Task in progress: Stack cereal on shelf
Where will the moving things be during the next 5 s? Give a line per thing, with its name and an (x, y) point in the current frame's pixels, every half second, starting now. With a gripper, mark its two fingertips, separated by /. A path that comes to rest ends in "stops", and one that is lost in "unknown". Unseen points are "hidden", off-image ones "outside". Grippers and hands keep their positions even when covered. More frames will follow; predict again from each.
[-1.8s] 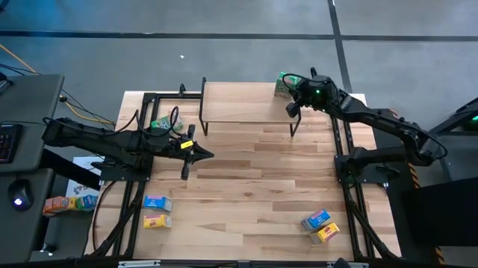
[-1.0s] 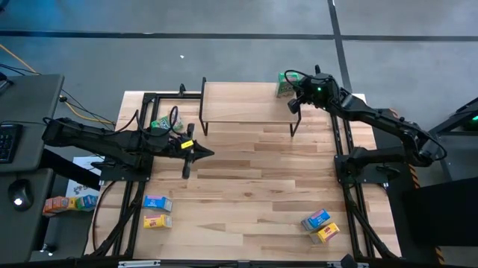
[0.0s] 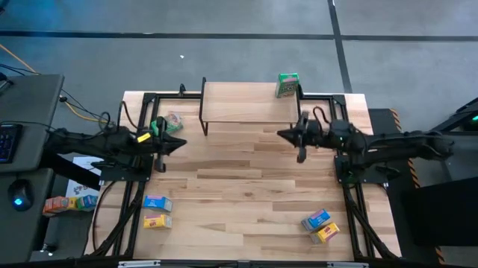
green cereal box: (167, 124) (167, 124) (167, 124) hidden hidden hidden hidden (193, 160) (200, 165) (202, 166) (207, 167)
robot's left gripper: (187, 142)/(187, 142) (190, 140)/(190, 140) (182, 116)/(187, 121) (166, 117)/(166, 117) (165, 119)/(165, 119) (168, 125)/(168, 125) (174, 137)/(174, 137) (196, 157)/(196, 157) (219, 167)/(219, 167) (187, 152)/(187, 152) (186, 159)/(186, 159)
robot's right gripper: (277, 132)/(277, 132) (268, 138)/(268, 138) stops

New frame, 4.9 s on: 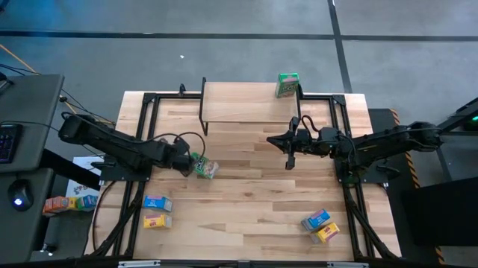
green cereal box: (204, 166) (214, 170) (217, 171) (219, 172) (222, 173) (224, 173) (225, 173) (225, 173) (225, 173) (229, 173) (233, 173)
robot's left gripper: (182, 156)/(182, 156) (200, 165)/(200, 165) (211, 164)/(211, 164) (195, 165)/(195, 165) (206, 174)/(206, 174) (207, 173)/(207, 173) (212, 172)/(212, 172) (204, 168)/(204, 168) (207, 171)/(207, 171) (214, 172)/(214, 172) (223, 174)/(223, 174)
robot's right gripper: (267, 139)/(267, 139) (267, 139)/(267, 139) (267, 139)/(267, 139) (267, 139)/(267, 139) (257, 156)/(257, 156) (238, 174)/(238, 174) (236, 174)/(236, 174) (237, 174)/(237, 174) (237, 174)/(237, 174) (239, 174)/(239, 174) (241, 176)/(241, 176)

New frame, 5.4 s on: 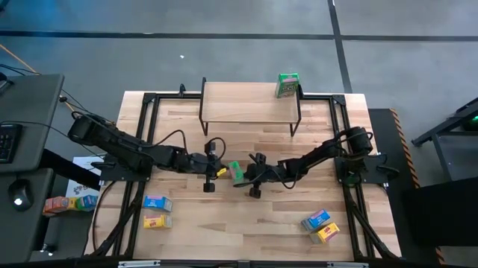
robot's left gripper: (229, 169)/(229, 169) (226, 164)/(226, 164) (208, 154)/(208, 154) (201, 151)/(201, 151) stops
robot's right gripper: (242, 176)/(242, 176) (249, 168)/(249, 168) (245, 162)/(245, 161) (238, 171)/(244, 158) (232, 175)/(242, 165) (230, 173)/(241, 163) (228, 171)/(239, 161) (231, 173)/(242, 165) (232, 178)/(242, 169) (237, 177)/(241, 172) (274, 144)/(277, 138)

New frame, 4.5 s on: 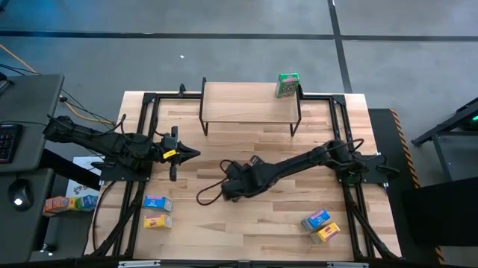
robot's right gripper: (237, 177)/(241, 172) (274, 144)/(277, 138) (288, 110)/(291, 104) (287, 103)/(288, 97) (288, 101)/(289, 95) (288, 102)/(289, 96) (289, 100)/(290, 95) (289, 100)/(292, 90) (291, 89)/(294, 79) (292, 109)/(294, 103) (279, 158)/(279, 157)

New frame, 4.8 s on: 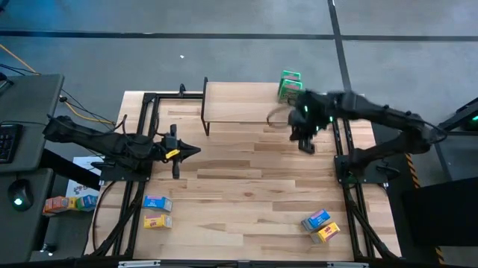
robot's right gripper: (290, 140)/(290, 139) (265, 163)/(265, 163) (261, 161)/(261, 157) (275, 190)/(274, 175) (294, 215)/(295, 199) (303, 229)/(302, 213) (312, 226)/(311, 210) (314, 230)/(312, 214) (316, 231)/(314, 215) (311, 228)/(308, 212) (307, 228)/(306, 213)

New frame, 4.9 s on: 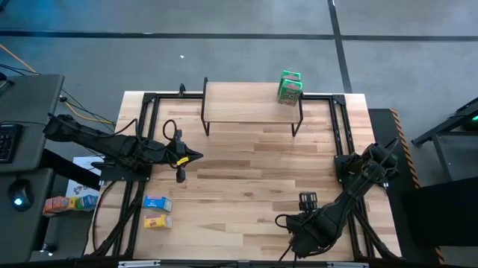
blue cereal box: hidden hidden hidden hidden hidden (259, 160) (265, 111) (266, 92) (266, 93) stops
robot's right gripper: (307, 227)/(305, 212) (312, 228)/(310, 213) (316, 225)/(313, 210) (314, 221)/(312, 209) (310, 214)/(308, 204) (257, 156)/(259, 146) (262, 100)/(267, 93) (264, 87)/(270, 82) (262, 90)/(268, 85) stops

